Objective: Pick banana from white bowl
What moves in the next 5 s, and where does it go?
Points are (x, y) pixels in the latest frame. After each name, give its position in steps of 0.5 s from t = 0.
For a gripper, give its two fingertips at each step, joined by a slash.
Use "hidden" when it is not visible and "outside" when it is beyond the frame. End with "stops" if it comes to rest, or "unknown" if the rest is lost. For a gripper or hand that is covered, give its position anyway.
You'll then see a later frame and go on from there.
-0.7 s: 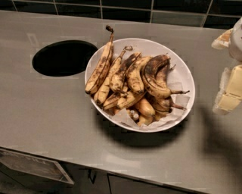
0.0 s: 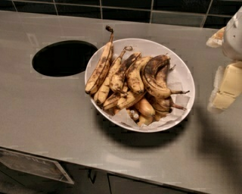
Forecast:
robot gripper: (214, 111)/(208, 44) (203, 109)/(195, 40) (187, 110)/(178, 35) (173, 112)/(166, 33) (166, 112)/(167, 35) (154, 113)/(164, 40) (152, 115)/(165, 43) (150, 118)/(167, 48) (144, 117)/(163, 49) (136, 113)/(156, 49) (134, 113)/(154, 52)

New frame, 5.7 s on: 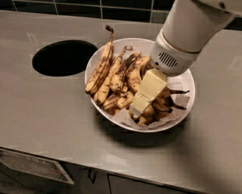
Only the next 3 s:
dark curved overripe banana: (156, 77) (156, 77) (156, 77) (156, 77) (154, 72) (153, 63) (151, 55)
robot gripper: (135, 114)/(155, 58) (138, 113)/(157, 62) (143, 108)/(157, 69) (149, 100)/(156, 78) (151, 92)/(156, 76) (150, 84)/(155, 68) (149, 77)/(155, 59)

